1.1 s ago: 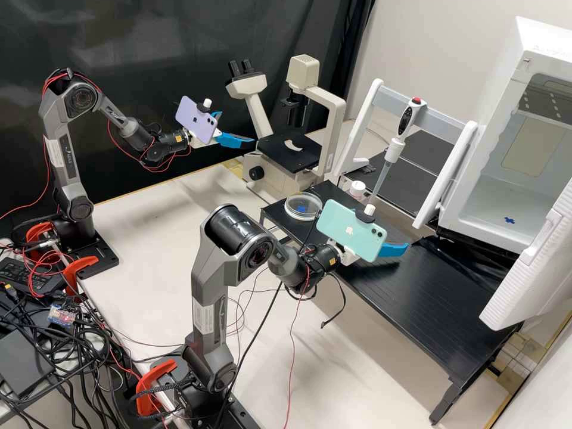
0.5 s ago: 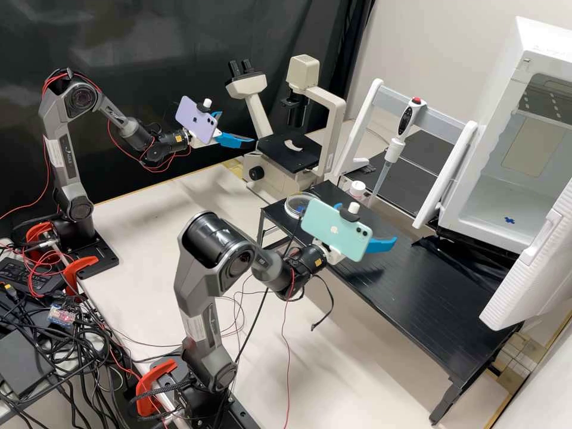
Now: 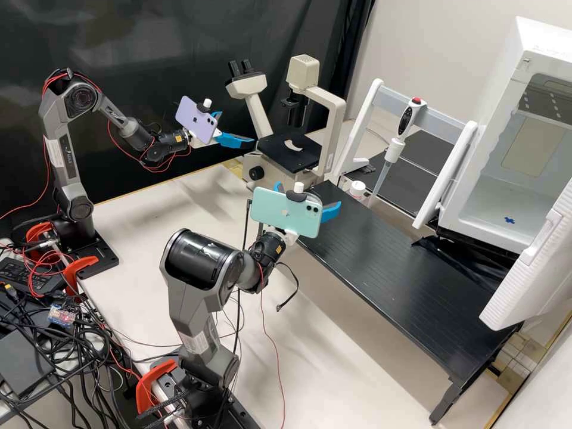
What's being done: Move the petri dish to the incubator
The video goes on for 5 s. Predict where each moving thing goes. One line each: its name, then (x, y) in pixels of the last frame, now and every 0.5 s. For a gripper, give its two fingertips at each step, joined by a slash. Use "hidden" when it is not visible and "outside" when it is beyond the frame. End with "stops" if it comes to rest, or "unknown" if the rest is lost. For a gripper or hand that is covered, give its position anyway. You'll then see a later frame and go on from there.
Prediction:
clear petri dish: (303, 206) (303, 206) (303, 206) (303, 206) (305, 205) (311, 207) (354, 214) (429, 225) (482, 234) (501, 233) (510, 228)
robot's right gripper: (340, 205)/(288, 185) (329, 219)/(279, 200) (321, 214)/(295, 203) (322, 215)/(297, 203) (322, 214)/(296, 203) (322, 214)/(296, 203) (363, 220)/(337, 204) (450, 242)/(424, 219) (503, 248)/(478, 224) (529, 243)/(503, 221) (534, 233)/(508, 213)

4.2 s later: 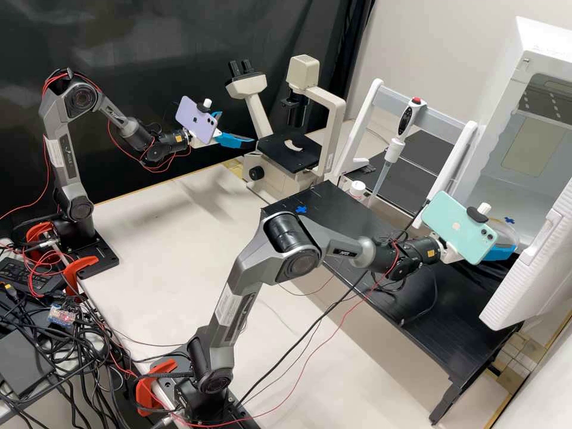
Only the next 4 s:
clear petri dish: (496, 237) (505, 231) (513, 225) (521, 220) stops
robot's right gripper: (513, 247)/(488, 223) (533, 237)/(506, 216) (538, 234)/(513, 214) (541, 235)/(515, 215) (544, 244)/(496, 207) (543, 245)/(495, 209) (533, 246)/(484, 209) (526, 267)/(477, 223) (472, 275)/(424, 227)

